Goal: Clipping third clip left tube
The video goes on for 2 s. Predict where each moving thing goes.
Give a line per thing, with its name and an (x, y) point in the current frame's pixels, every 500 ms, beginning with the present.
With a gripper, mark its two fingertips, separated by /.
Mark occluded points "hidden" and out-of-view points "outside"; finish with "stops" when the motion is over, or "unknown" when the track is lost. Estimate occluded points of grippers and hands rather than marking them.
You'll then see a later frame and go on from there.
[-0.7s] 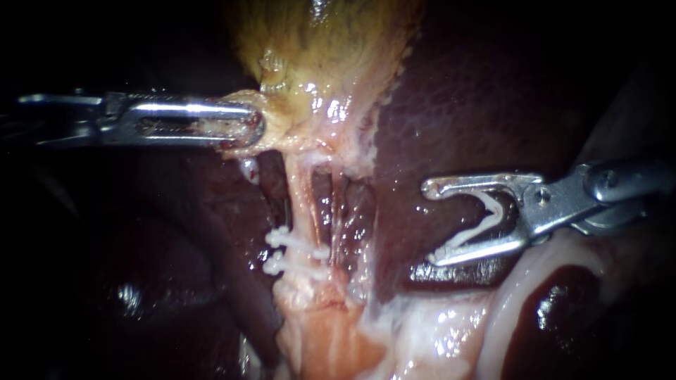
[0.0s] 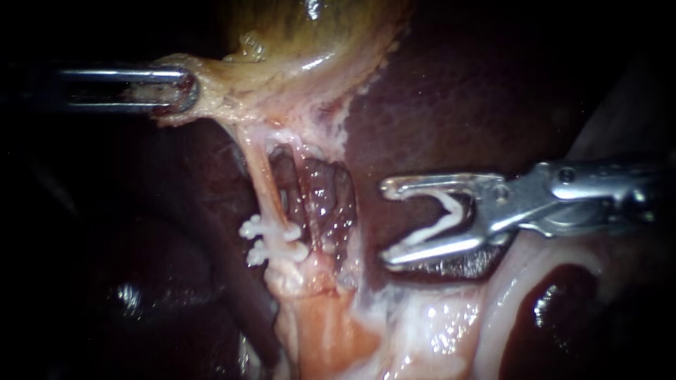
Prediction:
white surgical clip: (431, 218) (352, 207) (306, 197) (283, 186) (260, 176)
right gripper: (382, 187)/(382, 260) (313, 179)/(306, 240) (269, 169)/(258, 227) (242, 160)/(228, 217) (214, 150)/(199, 208)

